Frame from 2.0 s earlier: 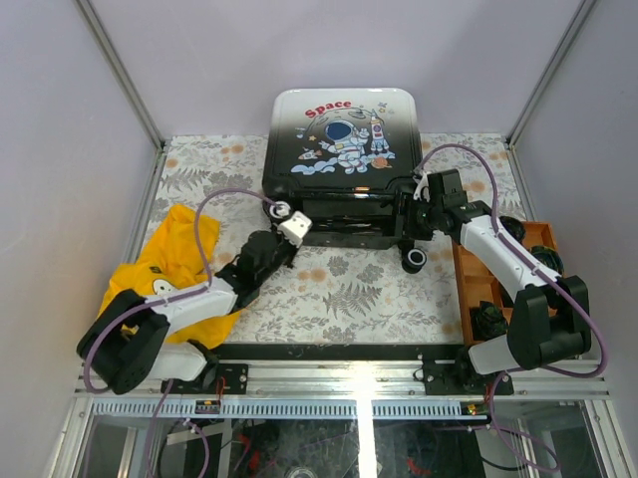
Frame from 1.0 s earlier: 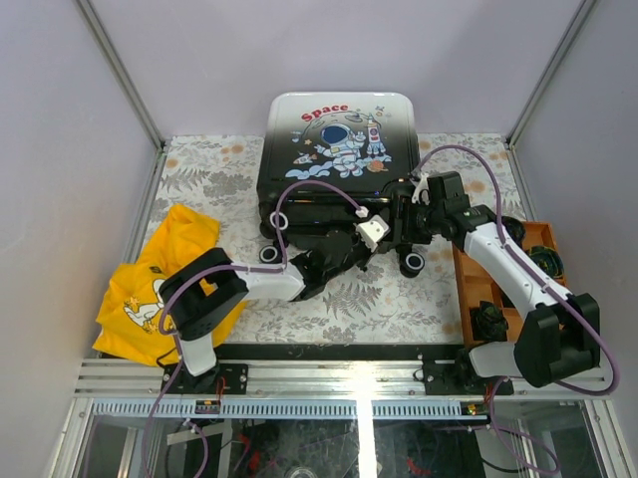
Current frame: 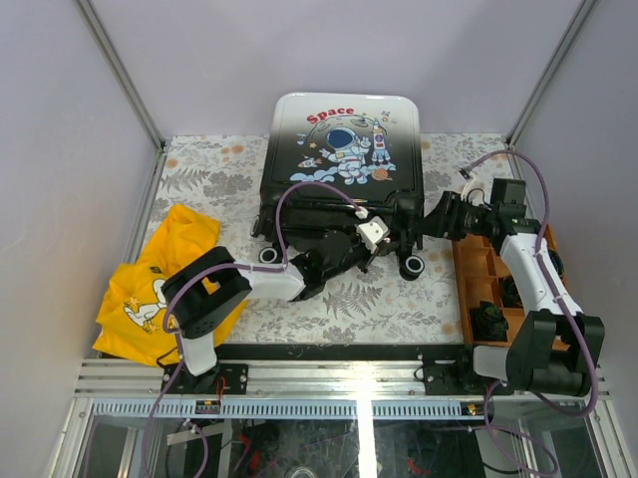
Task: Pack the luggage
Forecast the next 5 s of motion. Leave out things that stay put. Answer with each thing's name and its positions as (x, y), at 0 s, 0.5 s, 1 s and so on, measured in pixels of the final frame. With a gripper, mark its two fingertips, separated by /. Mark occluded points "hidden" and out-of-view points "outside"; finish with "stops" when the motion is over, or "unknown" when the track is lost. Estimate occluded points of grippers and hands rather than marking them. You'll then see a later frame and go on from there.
robot's left gripper: (386, 246)/(386, 246) (398, 237)/(398, 237) (408, 233)/(409, 235) (432, 269)/(437, 293) (376, 232)/(386, 255) (349, 227)/(361, 247) (339, 223)/(353, 243) (329, 225)/(344, 244) (325, 225)/(340, 244) (332, 221)/(346, 244) (340, 209)/(353, 234)
robot's right gripper: (412, 228)/(422, 230) (408, 213)/(414, 216) (410, 214)/(415, 215) (406, 225)/(415, 225) (418, 241)/(430, 237) (396, 242)/(414, 236) (383, 238)/(408, 234) (390, 230)/(407, 228) (393, 235)/(410, 231) (416, 234)/(441, 230) (412, 230)/(433, 230)

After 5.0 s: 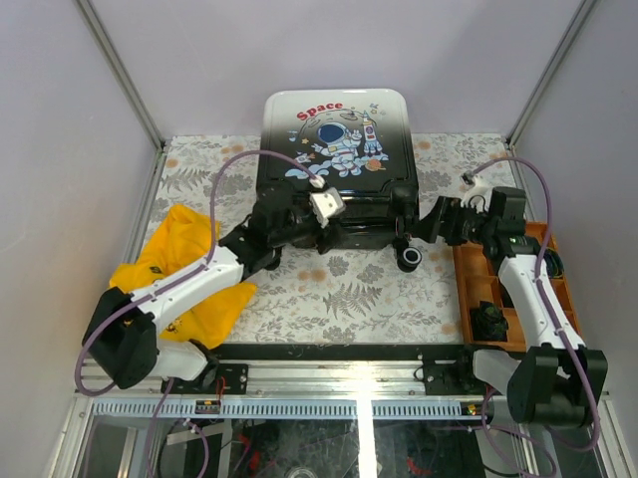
robot's left gripper: (334, 206)/(349, 231) (242, 194)/(273, 208) (266, 220)/(296, 230) (267, 224)/(285, 226) (274, 223)/(288, 221) (277, 226)/(289, 222) (276, 226)/(288, 223) (264, 224)/(276, 220) (256, 221)/(269, 218) stops
robot's right gripper: (410, 229)/(431, 229) (401, 227)/(424, 227) (389, 233)/(413, 233) (388, 235)/(414, 234) (410, 257)/(433, 252) (404, 250)/(419, 247) (402, 245)/(405, 245) (431, 238)/(431, 238) (420, 242)/(428, 239) (404, 246)/(410, 234) (397, 244)/(402, 230)

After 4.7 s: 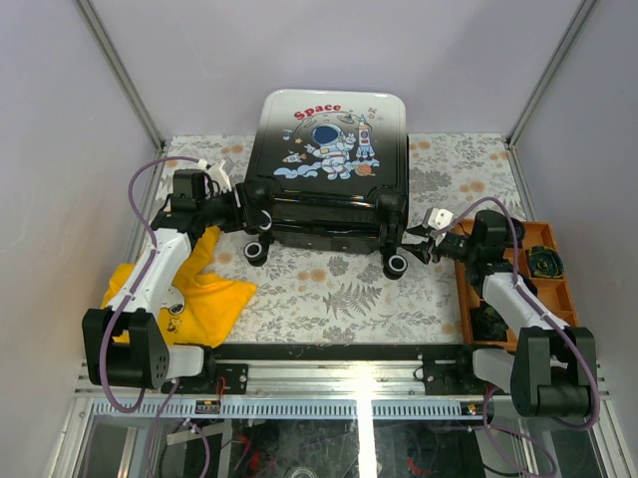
robot's left gripper: (256, 221)/(269, 219) (257, 221)/(269, 219) (257, 221)/(269, 219) (256, 221)/(269, 219) (252, 220)/(264, 219) (247, 218)/(260, 218) (234, 209)/(249, 211) (274, 188)/(300, 210) (351, 251)/(377, 269) (351, 234)/(384, 248) (354, 237)/(369, 246)
robot's right gripper: (400, 244)/(406, 230) (396, 244)/(400, 230) (394, 240)/(397, 232) (396, 237)/(397, 235) (411, 241)/(412, 239) (419, 230)/(420, 230) (402, 234)/(403, 234) (397, 236)/(398, 236) (393, 237)/(394, 237) stops

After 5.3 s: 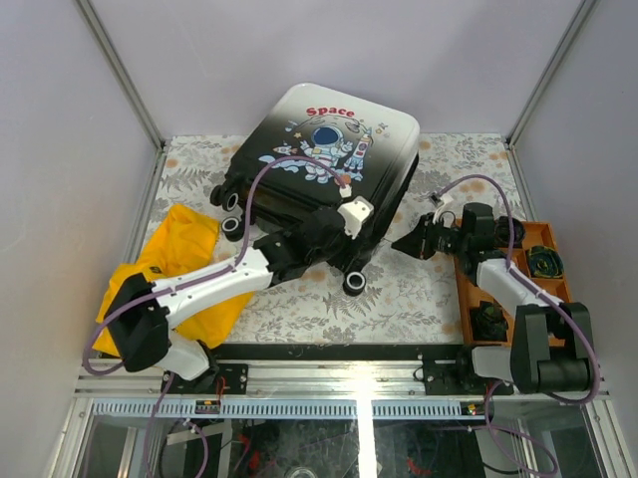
black and white astronaut suitcase: (322, 174) (330, 175) (324, 175) (324, 175) (321, 174) (317, 166) (311, 162) (310, 161) (310, 161) (310, 162) (306, 172)
robot's left gripper: (342, 242)/(355, 254) (308, 241)/(320, 255) (263, 227)/(273, 241) (238, 210)/(249, 225) (230, 205)/(241, 222) (230, 200)/(242, 216) (226, 198)/(237, 213) (224, 196)/(237, 212) (186, 176)/(217, 181) (217, 153)/(241, 147) (238, 153)/(258, 155)
robot's right gripper: (395, 243)/(396, 242) (427, 207)/(428, 208) (437, 200)/(438, 200) (424, 227)/(426, 227) (416, 228)/(417, 228) (418, 197)/(419, 197) (409, 184)/(410, 184) (396, 165)/(397, 165) (390, 165)/(391, 165) (386, 172)/(387, 172) (381, 200)/(382, 199)

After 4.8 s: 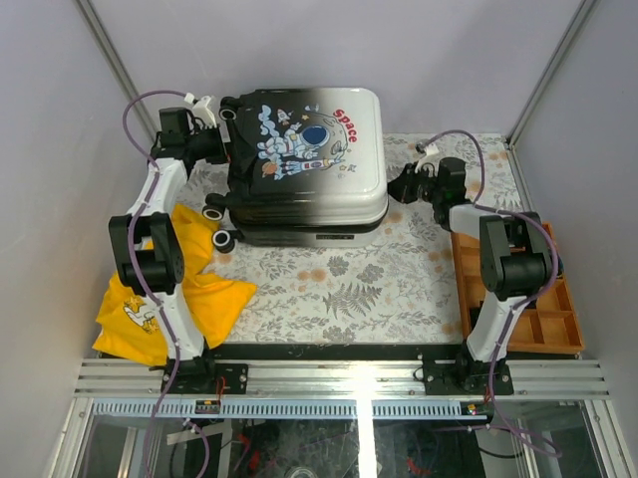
black and white astronaut suitcase: (304, 167) (309, 183) (309, 186) (308, 187) (305, 187) (301, 186) (300, 185) (300, 185) (300, 185) (297, 185) (292, 185)
robot's left gripper: (236, 153)/(257, 151) (247, 146)/(267, 153) (273, 147)/(298, 170) (339, 217)/(357, 253) (326, 218)/(342, 245) (316, 220)/(330, 247) (339, 228)/(349, 259) (374, 249)/(387, 277) (358, 245)/(374, 268) (352, 247)/(369, 269) (347, 251)/(354, 259)
robot's right gripper: (381, 188)/(383, 187) (373, 232)/(375, 231) (365, 257)/(367, 256) (370, 255)/(371, 254) (388, 234)/(389, 234) (418, 192)/(420, 192) (418, 191)/(419, 190) (420, 199)/(425, 197) (420, 204)/(426, 201) (418, 212)/(424, 207) (415, 216)/(423, 209)

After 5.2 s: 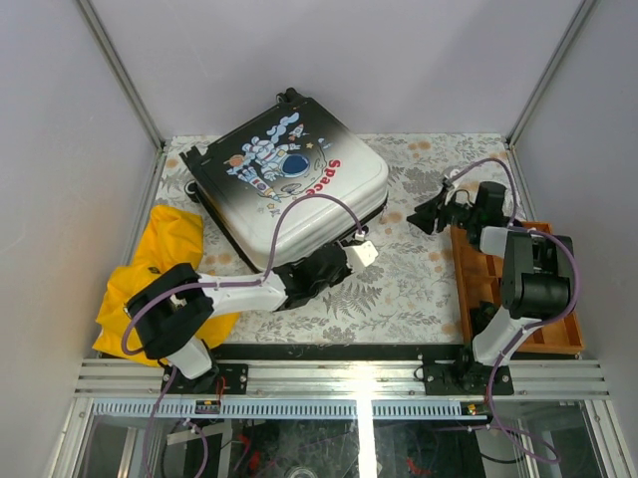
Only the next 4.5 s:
robot's left gripper: (336, 256)/(340, 262) (333, 257)/(336, 262) (331, 258)/(333, 261) (328, 258)/(329, 260) (324, 261)/(325, 261) (324, 261)/(325, 261) (325, 261)/(325, 261) (324, 259)/(324, 260) (324, 257)/(326, 261) (334, 224)/(351, 258)
robot's right gripper: (407, 217)/(414, 209) (378, 223)/(387, 209) (377, 212)/(381, 207) (378, 212)/(378, 212) (384, 203)/(384, 203) (383, 196)/(383, 196) (379, 188)/(379, 188) (372, 182)/(372, 182) (371, 180)/(374, 172) (402, 165)/(416, 149)

